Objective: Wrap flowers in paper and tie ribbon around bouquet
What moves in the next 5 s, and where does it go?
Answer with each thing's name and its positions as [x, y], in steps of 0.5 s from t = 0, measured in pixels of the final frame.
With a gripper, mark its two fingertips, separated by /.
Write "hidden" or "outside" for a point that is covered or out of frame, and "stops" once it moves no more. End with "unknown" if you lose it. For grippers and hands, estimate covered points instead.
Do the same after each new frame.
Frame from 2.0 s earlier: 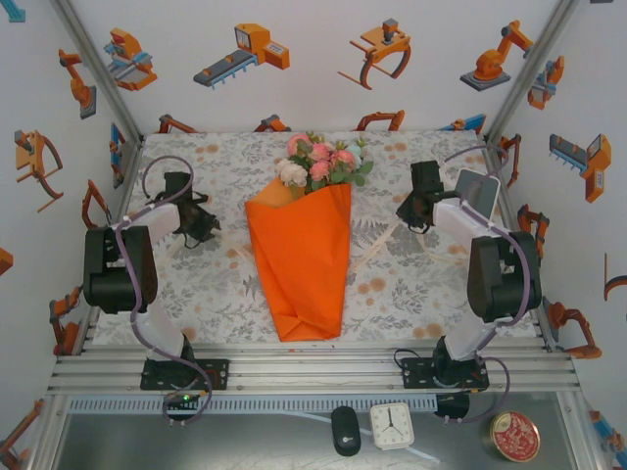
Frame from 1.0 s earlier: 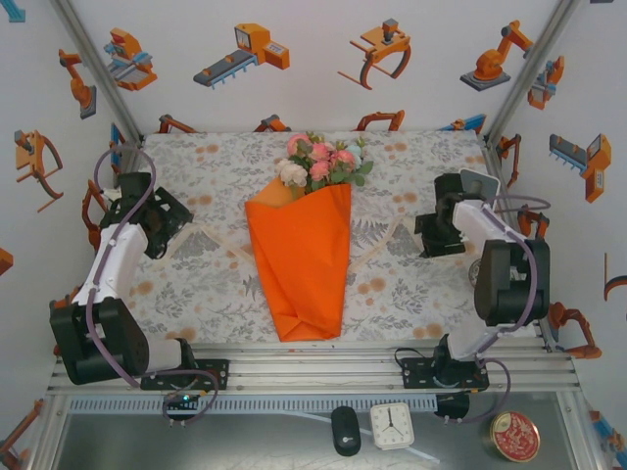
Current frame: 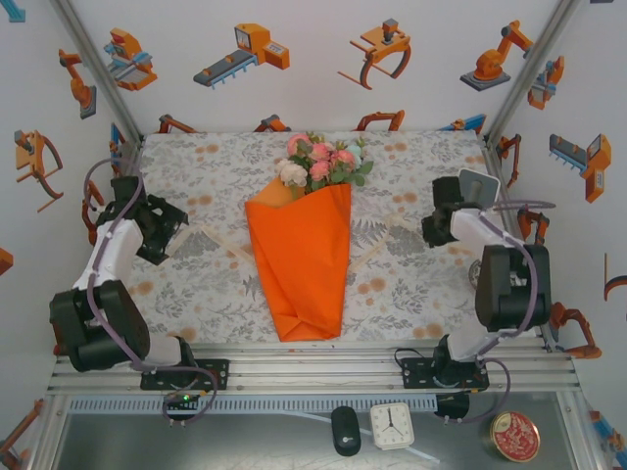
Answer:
cream ribbon: [308, 249] [301, 242] [295, 235] [289, 231] [284, 233] [296, 235] [299, 233] [299, 233] [299, 232] [297, 228] [296, 227]
robot's left gripper: [168, 253]/[183, 227] [189, 239]/[197, 224] [202, 219]/[202, 219] [225, 231]/[225, 231] [224, 229]/[224, 229] [335, 203]/[350, 218] [262, 180]/[281, 191] [244, 204]/[261, 215] [247, 207]/[263, 218] [241, 209]/[261, 211] [229, 214]/[243, 204]
robot's right gripper: [426, 239]/[426, 239] [423, 177]/[423, 177] [395, 165]/[395, 165] [260, 169]/[260, 169] [246, 195]/[270, 197] [370, 194]/[390, 207] [341, 202]/[358, 203] [313, 229]/[326, 217] [321, 234]/[321, 234] [318, 212]/[318, 212] [318, 209]/[318, 209]

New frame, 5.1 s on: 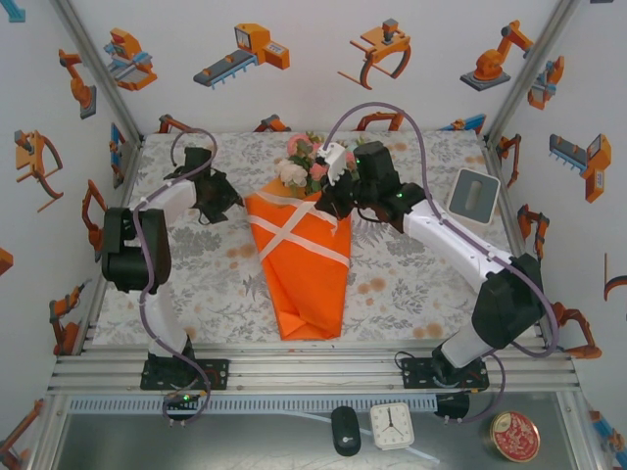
cream ribbon: [296, 227] [296, 226] [295, 225] [295, 226] [294, 227] [295, 229] [299, 232] [302, 234] [302, 235] [302, 241] [303, 246]
robot's left gripper: [230, 217]/[242, 207] [242, 211]/[251, 202] [236, 215]/[237, 215] [223, 225]/[234, 214] [207, 208]/[220, 195] [274, 196]/[286, 202] [281, 225]/[294, 241] [272, 251]/[282, 263] [278, 261]/[278, 261] [293, 258]/[293, 258] [297, 253]/[297, 253]
robot's right gripper: [317, 208]/[317, 208] [316, 208]/[316, 208] [334, 199]/[334, 199] [338, 180]/[338, 180] [294, 172]/[294, 172] [325, 173]/[325, 173] [331, 186]/[331, 186] [331, 189]/[331, 189] [333, 186]/[333, 186] [328, 189]/[328, 189] [321, 231]/[325, 230]

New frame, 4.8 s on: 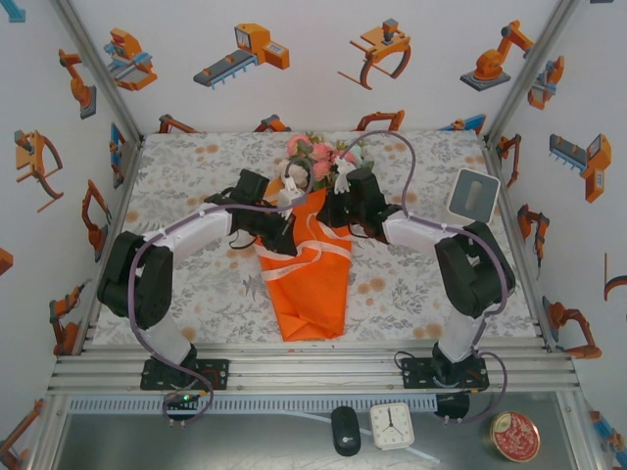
robot's left gripper: [296, 255]/[296, 255] [296, 247]/[302, 253] [324, 242]/[333, 259] [337, 241]/[341, 261] [338, 252]/[338, 252] [342, 243]/[342, 243] [340, 242]/[340, 242] [343, 235]/[343, 235] [341, 234]/[341, 234] [328, 224]/[335, 229] [310, 240]/[315, 236]
robot's right gripper: [318, 218]/[319, 218] [332, 232]/[332, 232] [333, 221]/[333, 221] [338, 213]/[338, 213] [337, 213]/[337, 213] [330, 240]/[332, 241] [347, 238]/[354, 240] [343, 237]/[355, 234] [340, 243]/[341, 242] [338, 245]/[338, 245] [337, 238]/[337, 238]

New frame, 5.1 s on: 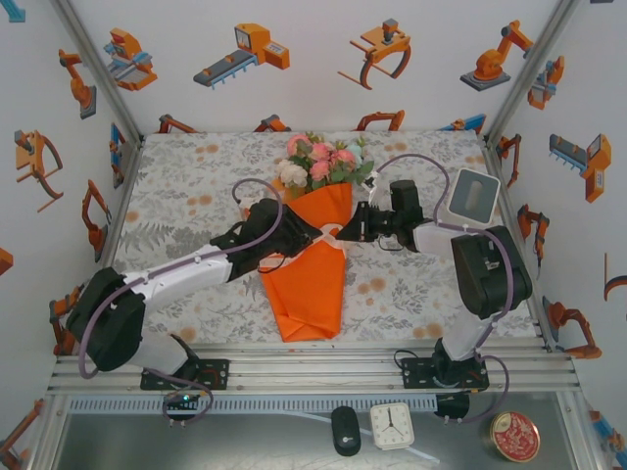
cream ribbon: [301, 245] [301, 246] [301, 246] [301, 246] [301, 246] [300, 247] [299, 249] [300, 251] [302, 255] [305, 259] [307, 263]
robot's left gripper: [313, 239]/[319, 233] [329, 244]/[333, 234] [332, 243]/[335, 235] [333, 242]/[333, 242] [327, 241]/[327, 241] [329, 243]/[329, 243] [248, 222]/[253, 211] [238, 266]/[245, 250] [248, 253]/[248, 253] [178, 276]/[178, 276] [161, 279]/[161, 279]
robot's right gripper: [337, 238]/[337, 238] [337, 238]/[337, 238] [337, 239]/[337, 239] [340, 238]/[340, 238] [352, 236]/[361, 233] [331, 247]/[333, 244] [336, 240]/[336, 240] [338, 242]/[338, 242] [355, 233]/[355, 233] [440, 251]/[440, 251] [457, 261]/[457, 261]

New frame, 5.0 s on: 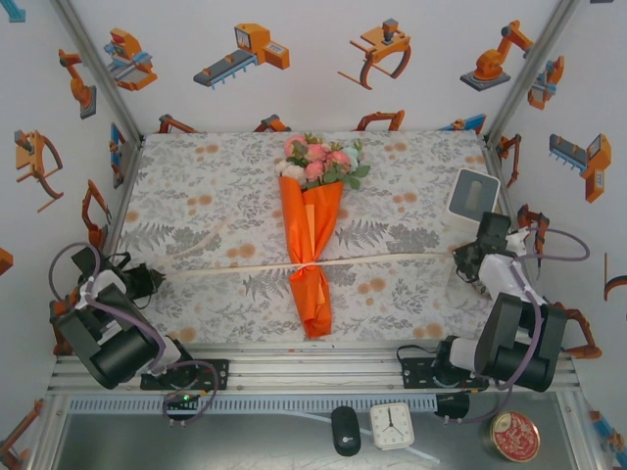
cream ribbon: [307, 263] [307, 263] [307, 263] [307, 263] [307, 262] [310, 260] [313, 258] [314, 257] [315, 252] [309, 250] [307, 249]
robot's left gripper: [162, 279]/[162, 279] [200, 220]/[216, 208] [242, 234]/[262, 255] [232, 241]/[250, 269] [249, 254]/[262, 277] [260, 249]/[270, 263] [252, 239]/[261, 249] [259, 247]/[259, 247] [278, 218]/[278, 218] [260, 208]/[260, 208] [251, 205]/[251, 205]
robot's right gripper: [458, 263]/[458, 263] [405, 225]/[424, 236] [350, 270]/[362, 253] [336, 268]/[338, 263] [332, 252]/[332, 252] [334, 250]/[334, 250] [340, 243]/[340, 243] [342, 245]/[345, 243] [364, 239]/[373, 238] [351, 259]/[362, 255] [347, 254]/[357, 248]

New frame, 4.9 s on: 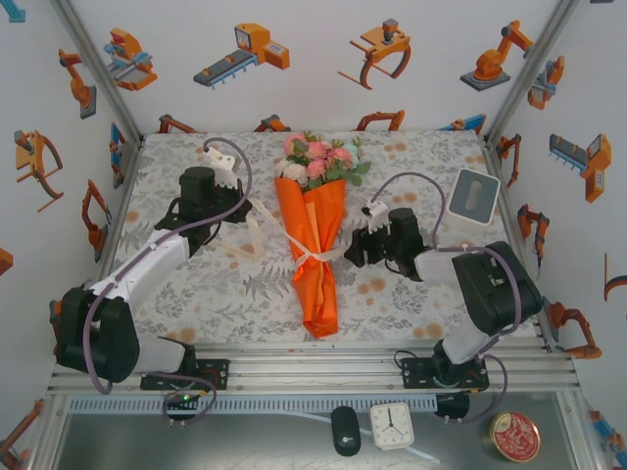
flower bouquet in orange paper: [315, 227] [315, 227] [315, 227] [312, 221] [299, 213] [283, 206] [283, 206] [283, 206] [298, 211] [304, 212] [304, 212]
cream ribbon: [307, 249] [307, 249] [307, 250] [303, 242] [290, 243] [274, 246] [274, 246] [274, 243] [286, 244] stops
robot's left gripper: [251, 205]/[251, 205] [250, 207]/[250, 207] [252, 208]/[252, 208] [245, 207]/[245, 207] [203, 240]/[203, 240] [188, 229]/[188, 229] [204, 214]/[204, 214] [205, 217]/[205, 217] [217, 208]/[217, 208] [252, 220]/[252, 220] [205, 226]/[217, 230]
robot's right gripper: [347, 255]/[359, 249] [350, 252]/[358, 248] [339, 264]/[350, 250] [343, 252]/[343, 252] [376, 253]/[376, 253] [386, 251]/[387, 251] [319, 262]/[337, 248] [318, 255]/[321, 252] [344, 249]/[344, 249] [339, 237]/[339, 237] [344, 240]/[344, 240]

